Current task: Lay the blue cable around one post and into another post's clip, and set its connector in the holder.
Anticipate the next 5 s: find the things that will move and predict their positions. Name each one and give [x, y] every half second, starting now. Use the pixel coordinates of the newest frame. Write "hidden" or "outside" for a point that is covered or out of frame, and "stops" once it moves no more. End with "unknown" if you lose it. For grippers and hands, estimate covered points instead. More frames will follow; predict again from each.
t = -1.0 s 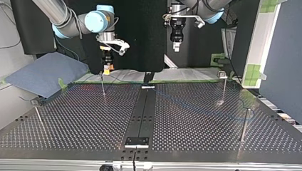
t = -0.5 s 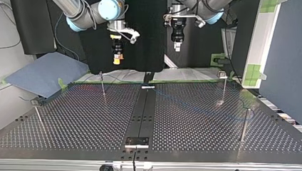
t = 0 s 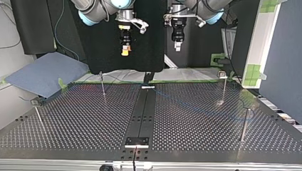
robot's right gripper: [126, 51] [139, 40] [134, 35] [124, 37] [120, 45] [124, 47] stops

